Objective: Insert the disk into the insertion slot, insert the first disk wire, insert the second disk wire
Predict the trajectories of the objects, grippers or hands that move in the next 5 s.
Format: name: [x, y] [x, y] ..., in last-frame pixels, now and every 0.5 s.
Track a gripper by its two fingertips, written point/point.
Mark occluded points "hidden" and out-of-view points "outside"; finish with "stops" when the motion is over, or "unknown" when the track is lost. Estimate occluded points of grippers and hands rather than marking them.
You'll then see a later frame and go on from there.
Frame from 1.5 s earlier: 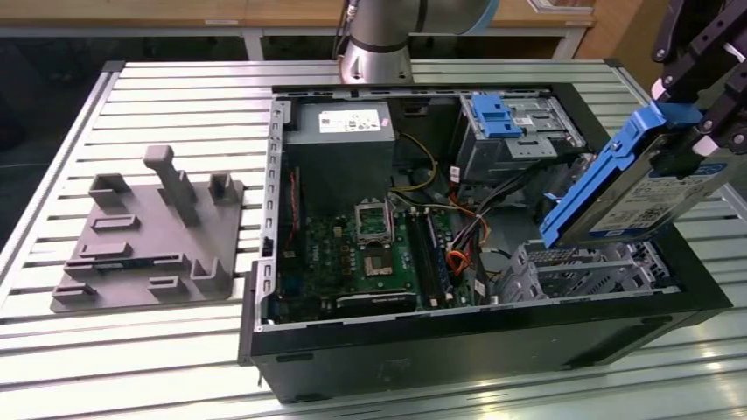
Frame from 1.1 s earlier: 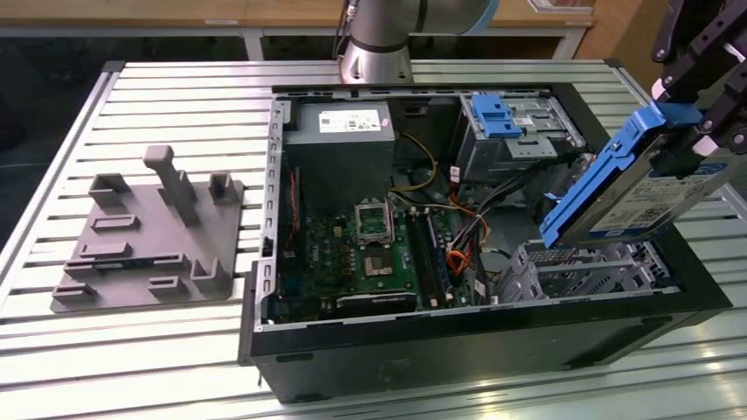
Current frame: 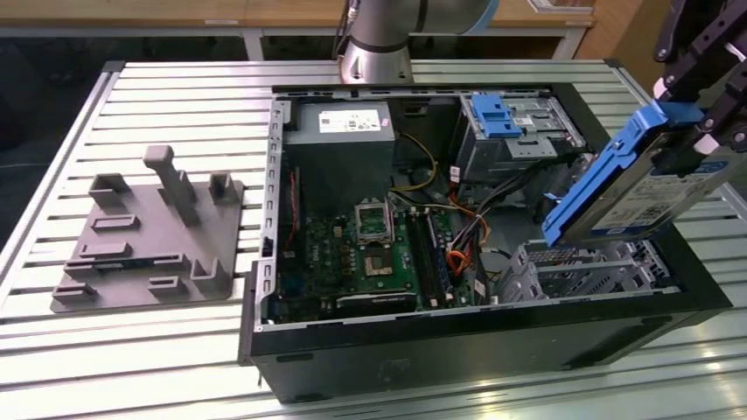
hard drive in blue caddy: [648, 177] [646, 176] [644, 175] [641, 174] [639, 173] [637, 174] [636, 176] [635, 178] stops
gripper: [647, 131]/[667, 160] [650, 132]/[670, 160] [645, 128]/[665, 155] [640, 126]/[659, 153] [638, 129]/[656, 156] [635, 133]/[653, 160] [633, 135]/[651, 162] [631, 138]/[649, 164] [629, 140]/[646, 167] stops

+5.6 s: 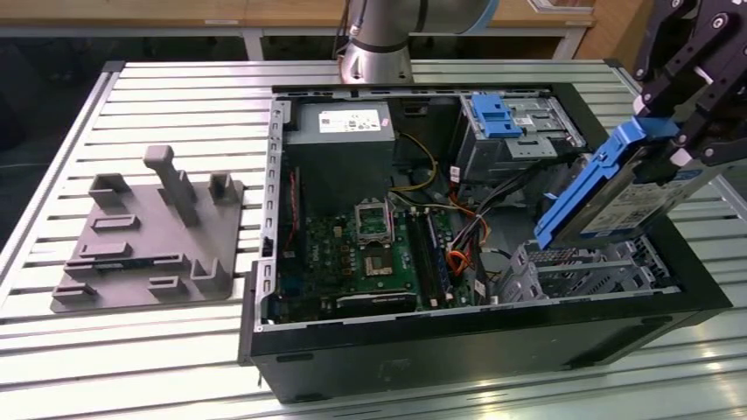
hard drive in blue caddy: [631, 183] [631, 184] [630, 186] [629, 187] [628, 188] [626, 190] [624, 193] [623, 195] [621, 197] [619, 199] [617, 201]
gripper: [628, 144]/[647, 171] [629, 145]/[647, 172] [627, 147]/[645, 174] [626, 149]/[644, 176] [624, 151]/[642, 178] [624, 154]/[641, 181] [622, 156]/[639, 183] [620, 159]/[638, 185] [618, 161]/[635, 188] [617, 164]/[634, 190] [615, 167]/[631, 194]

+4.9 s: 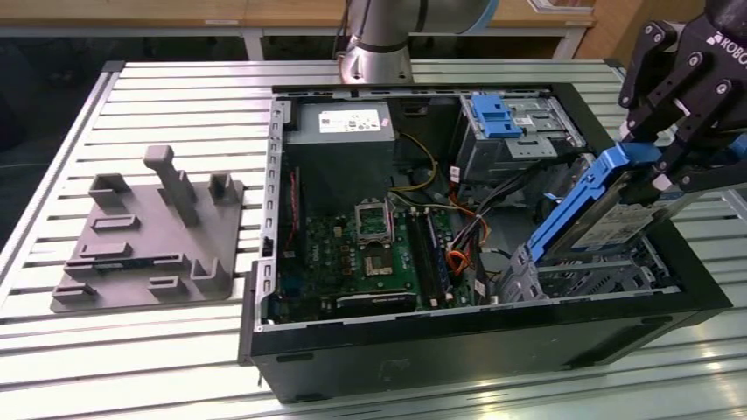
hard drive in blue caddy: [617, 201] [615, 205] [611, 209] [608, 212] [605, 215] [603, 218] [600, 222] [569, 268] [557, 286] stops
gripper: [615, 167]/[632, 193] [612, 171]/[628, 198] [608, 176]/[624, 203] [603, 183]/[618, 209] [598, 190]/[613, 216] [593, 197]/[607, 223] [590, 201]/[604, 227] [588, 194]/[608, 233] stops

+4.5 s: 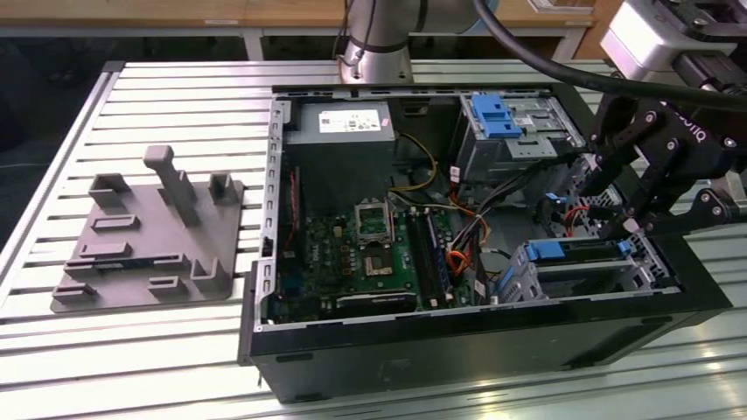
gripper: [588, 195]/[608, 233] [587, 195]/[608, 233] [588, 195]/[608, 233] [587, 196]/[609, 233] [597, 195]/[620, 231] [616, 194]/[640, 230] [624, 204]/[651, 239] [627, 214]/[656, 249] [623, 215]/[648, 249] [615, 202]/[638, 234] [612, 190]/[634, 219]

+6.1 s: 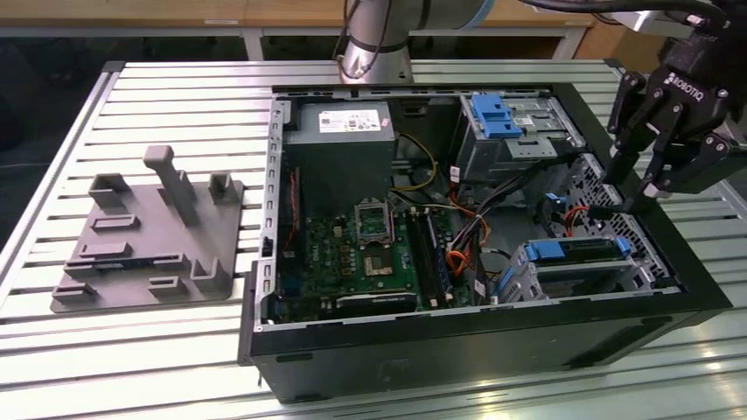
gripper: [610, 185]/[632, 211] [607, 185]/[627, 210] [600, 179]/[619, 203] [600, 182]/[615, 201] [601, 188]/[613, 202] [600, 189]/[612, 204] [601, 190]/[613, 205] [599, 189]/[615, 208] [599, 191]/[615, 210] [601, 196]/[617, 215] [600, 198]/[615, 217]

